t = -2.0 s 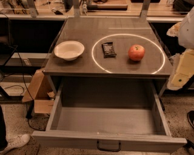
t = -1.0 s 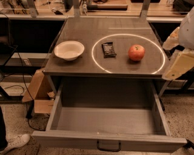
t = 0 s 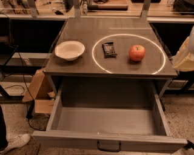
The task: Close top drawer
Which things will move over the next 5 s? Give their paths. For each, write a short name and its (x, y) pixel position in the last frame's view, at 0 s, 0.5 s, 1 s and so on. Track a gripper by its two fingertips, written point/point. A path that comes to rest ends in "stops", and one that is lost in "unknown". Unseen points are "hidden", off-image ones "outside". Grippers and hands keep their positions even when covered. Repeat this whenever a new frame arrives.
robot gripper with yellow fingers: (173, 61)/(174, 67) (186, 83)/(186, 89) (186, 96)/(187, 101) (185, 109)/(186, 115) (179, 123)/(181, 129) (174, 132)/(175, 138) (172, 137)/(173, 143) (164, 144)/(165, 149) (154, 147)/(155, 153) (147, 147)/(148, 153) (141, 147)/(142, 152)

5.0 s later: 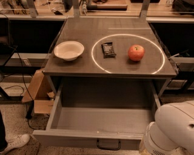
gray drawer with black handle: (109, 114) (109, 114) (109, 114) (108, 101) stops
robot gripper with yellow fingers: (141, 147)/(142, 152) (141, 147)/(142, 152) (141, 144)/(141, 154) (146, 123)/(144, 154) (145, 126)/(144, 154) (143, 136)/(142, 153) (141, 146)/(141, 152) (135, 140)/(135, 145) (129, 134)/(129, 139) (126, 130)/(125, 135) (125, 128)/(124, 133)

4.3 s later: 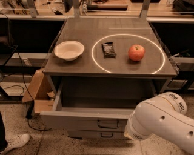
gray drawer with black handle: (108, 101) (108, 100) (108, 100) (108, 99) (108, 91) stops
robot gripper with yellow fingers: (126, 131)/(125, 135) (125, 129)/(125, 133) (124, 127)/(124, 131) (124, 124)/(123, 131) (131, 104)/(123, 150) (129, 108)/(123, 144) (126, 117)/(123, 136) (123, 123)/(122, 128) (117, 118)/(117, 123) (112, 115)/(112, 120) (117, 112)/(116, 117)

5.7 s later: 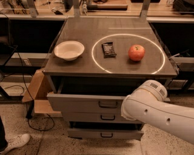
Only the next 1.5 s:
gray drawer with black handle: (108, 89) (108, 89) (108, 87) (108, 85)
robot gripper with yellow fingers: (123, 110)/(122, 115) (123, 110)/(122, 115) (126, 100)/(122, 124) (129, 91)/(121, 132)

